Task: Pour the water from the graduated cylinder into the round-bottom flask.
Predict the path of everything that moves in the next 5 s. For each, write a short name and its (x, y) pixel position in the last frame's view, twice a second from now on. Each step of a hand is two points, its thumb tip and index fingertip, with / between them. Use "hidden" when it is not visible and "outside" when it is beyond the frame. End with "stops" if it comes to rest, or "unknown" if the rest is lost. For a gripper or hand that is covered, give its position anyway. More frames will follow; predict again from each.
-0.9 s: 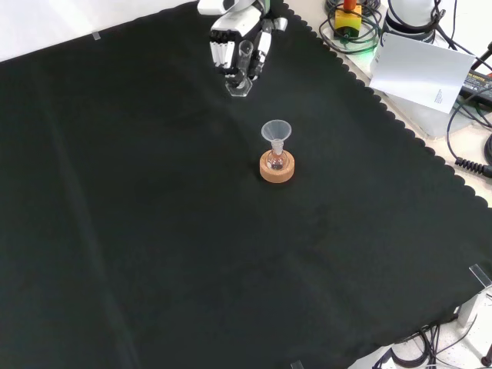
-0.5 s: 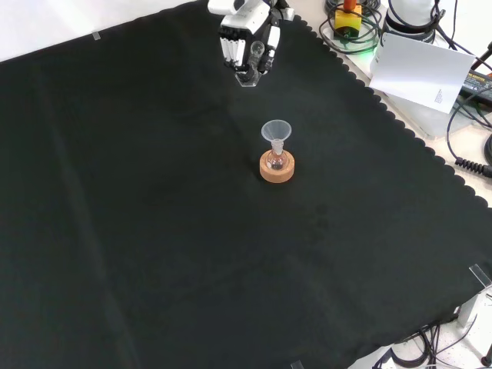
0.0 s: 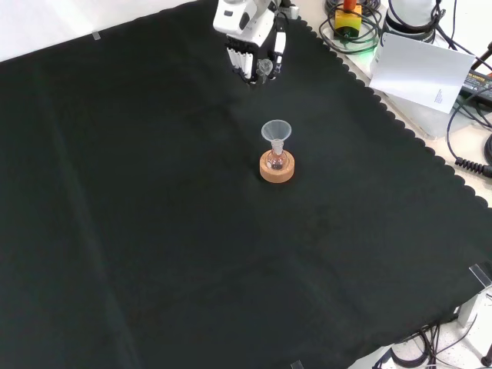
clear graduated cylinder: (259, 69) (264, 75) (263, 82) (264, 86) (264, 88) (265, 90) (266, 91) (267, 93) (267, 93) (266, 92) (264, 90)
five-fingered robot hand: (271, 78)/(254, 81) (277, 80)/(258, 90) (277, 87)/(258, 99) (277, 90)/(258, 103) (278, 91)/(259, 105) (278, 91)/(260, 106) (278, 91)/(260, 106) (279, 92)/(260, 106) (278, 92)/(260, 105) (277, 90)/(259, 103) (276, 87)/(257, 101)

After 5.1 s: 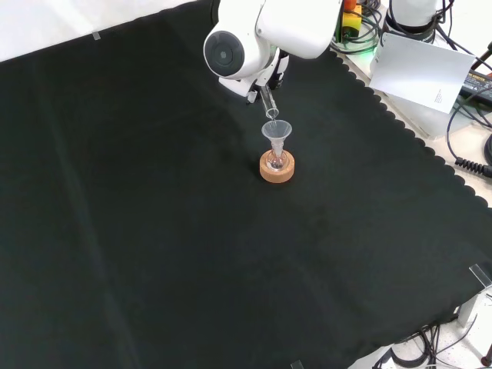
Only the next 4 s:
clear graduated cylinder: (264, 89) (264, 89) (265, 90) (267, 91) (268, 92) (269, 95) (268, 91) (263, 78) (254, 65)
five-fingered robot hand: (275, 87)/(257, 100) (275, 86)/(257, 99) (276, 87)/(258, 100) (277, 88)/(259, 100) (278, 89)/(260, 101) (278, 91)/(261, 102) (278, 87)/(260, 98) (275, 78)/(256, 91) (268, 68)/(246, 79)

